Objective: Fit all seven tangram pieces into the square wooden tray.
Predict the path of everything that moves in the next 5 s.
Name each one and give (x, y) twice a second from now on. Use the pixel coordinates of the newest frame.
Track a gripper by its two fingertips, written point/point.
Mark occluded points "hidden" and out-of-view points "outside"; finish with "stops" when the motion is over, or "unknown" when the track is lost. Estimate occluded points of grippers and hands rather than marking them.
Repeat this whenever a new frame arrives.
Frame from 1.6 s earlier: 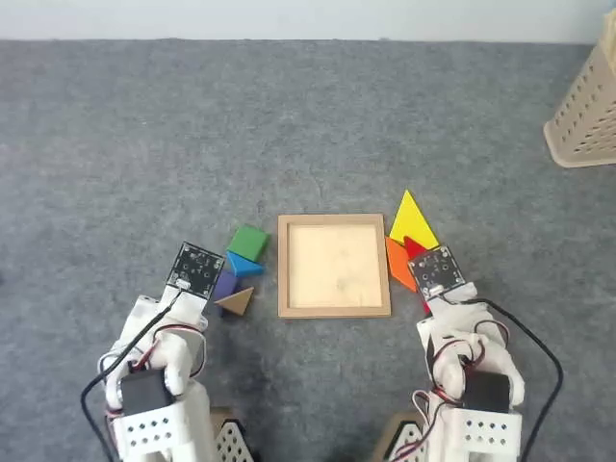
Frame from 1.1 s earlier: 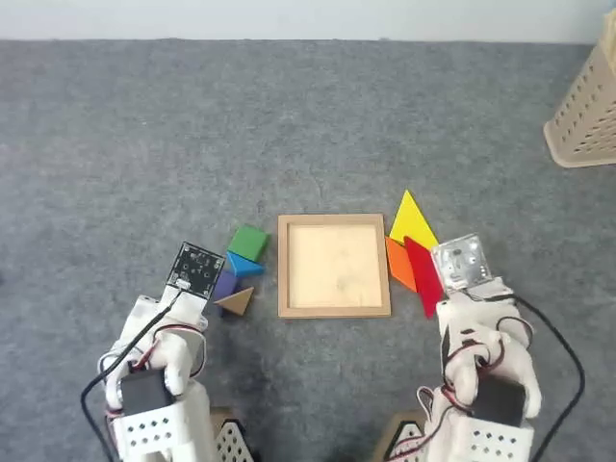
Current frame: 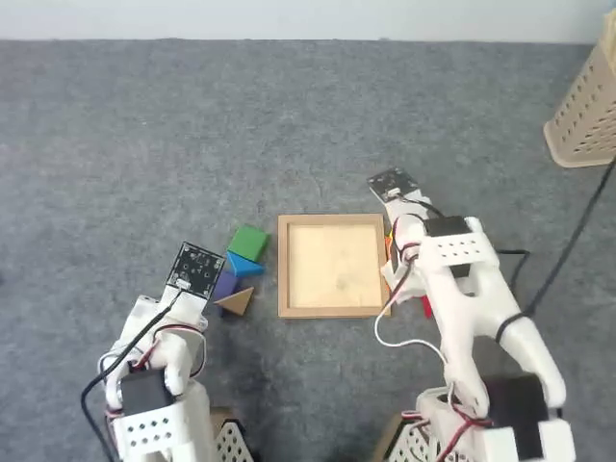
red triangle: (427, 272) (431, 272) (433, 268) (431, 268) (426, 272) (426, 271) (426, 271) (437, 261) (443, 259) stops
yellow triangle: (413, 226) (414, 225) (415, 222) (417, 220) (418, 218) stops
right gripper: (405, 267)/(429, 255) (414, 267)/(443, 254) (419, 264)/(453, 252) (420, 263)/(453, 254) (419, 266)/(445, 258) (416, 269)/(441, 260) (415, 269)/(442, 260) (431, 263)/(460, 257) (433, 258)/(463, 247) (436, 254)/(466, 240) (439, 262)/(466, 247)

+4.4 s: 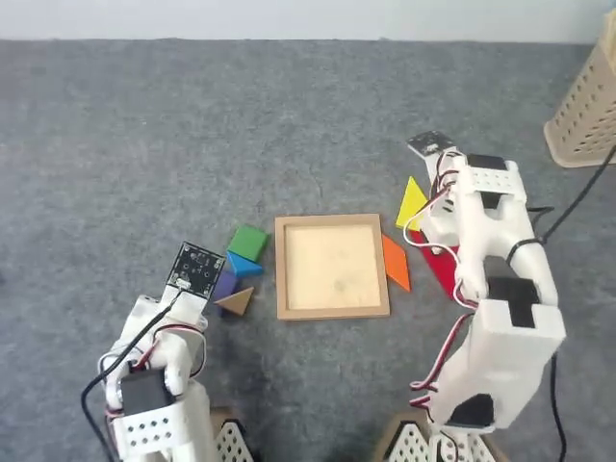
red triangle: (444, 259) (444, 261) (444, 261) (444, 261) (435, 269) (428, 274) (434, 273) (442, 279) (445, 285) (447, 291) (448, 310)
orange parallelogram: (396, 262) (396, 262) (396, 262) (396, 262) (396, 262) (396, 262) (401, 257) (405, 253) stops
right gripper: (436, 252)/(466, 239) (438, 260)/(466, 246) (435, 262)/(464, 248) (436, 262)/(463, 249) (426, 267)/(454, 255) (413, 278)/(445, 264) (415, 281)/(448, 267) (428, 269)/(460, 258) (433, 278)/(466, 269) (431, 287)/(467, 277) (437, 271)/(470, 261)

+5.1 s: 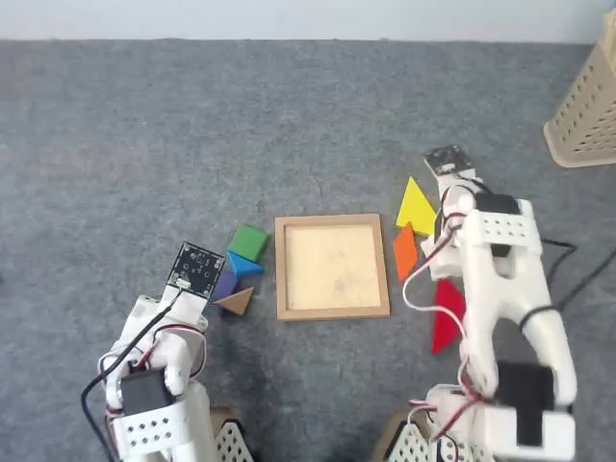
red triangle: (449, 314) (449, 314) (451, 314) (454, 326) (454, 331) (454, 331) (463, 311) (472, 291) (478, 279) (482, 280) (484, 279)
right gripper: (438, 268)/(471, 258) (436, 319)/(469, 309) (436, 308)/(471, 297) (446, 291)/(481, 284) (449, 272)/(483, 268) (449, 326)/(481, 315) (454, 304)/(485, 297) (460, 281)/(489, 278) (463, 269)/(493, 269) (466, 273)/(499, 275) (468, 275)/(502, 278)

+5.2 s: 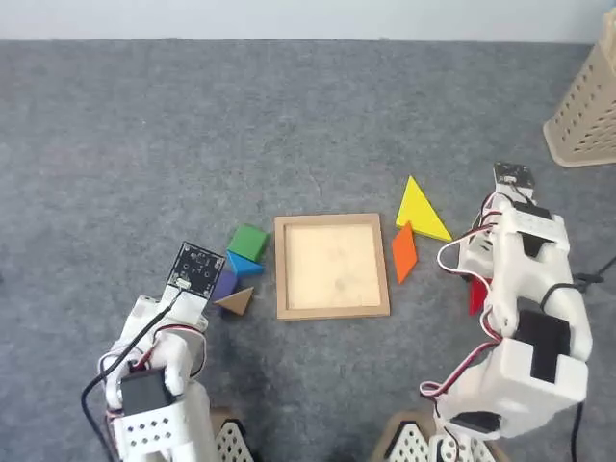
red triangle: (484, 278) (485, 274) (480, 271) (472, 271) (461, 259) (434, 244) (385, 250) (335, 256) (327, 261) stops
right gripper: (469, 275)/(502, 278) (473, 270)/(501, 274) (470, 266)/(491, 269) (464, 264)/(479, 266) (454, 254)/(469, 255) (429, 242)/(443, 240) (380, 251)/(393, 246) (330, 261)/(342, 251) (324, 270)/(332, 256) (327, 268)/(337, 245) (329, 247)/(341, 235)

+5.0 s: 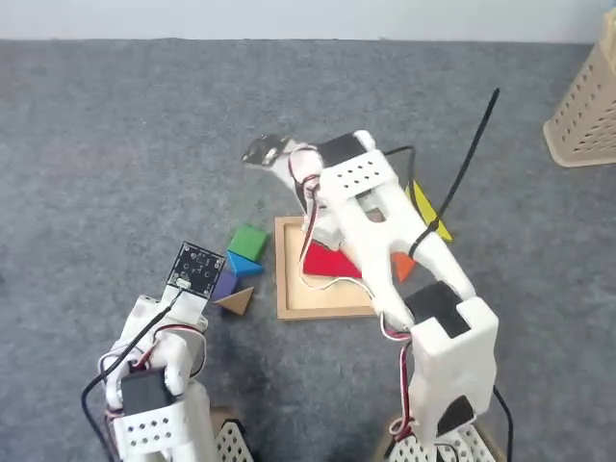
red triangle: (325, 260) (325, 260) (319, 262) (319, 262) (326, 252) (330, 241) (333, 244) (336, 247) (332, 240) stops
right gripper: (329, 247)/(341, 235) (330, 238)/(341, 230) (319, 248)/(329, 241) (330, 251)/(341, 244) (335, 261)/(346, 254) (338, 245)/(349, 237) (372, 227)/(383, 221) (390, 224)/(402, 219) (348, 243)/(359, 236) (345, 234)/(358, 226) (385, 218)/(408, 208)

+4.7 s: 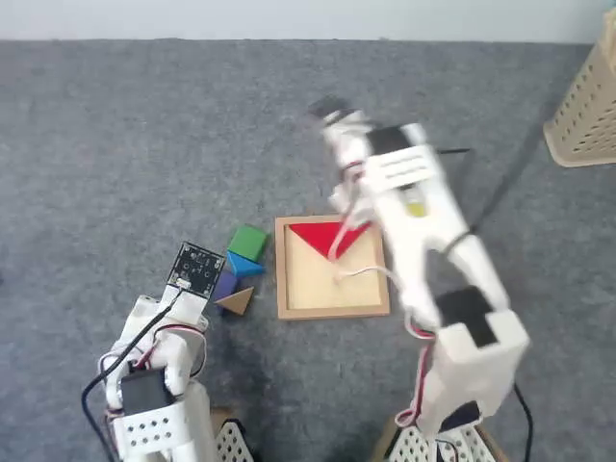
yellow triangle: (420, 215) (420, 215) (417, 214) (419, 214) (423, 215) (433, 216) (440, 218) hidden hidden hidden (362, 261)
right gripper: (354, 222)/(370, 214) (405, 216)/(433, 205) (397, 211)/(430, 200) (393, 215)/(431, 201) (393, 217)/(434, 202) (403, 217)/(441, 203) (405, 220)/(440, 208) (372, 240)/(406, 226) (355, 250)/(390, 237) (341, 259)/(378, 248) (333, 265)/(372, 255)

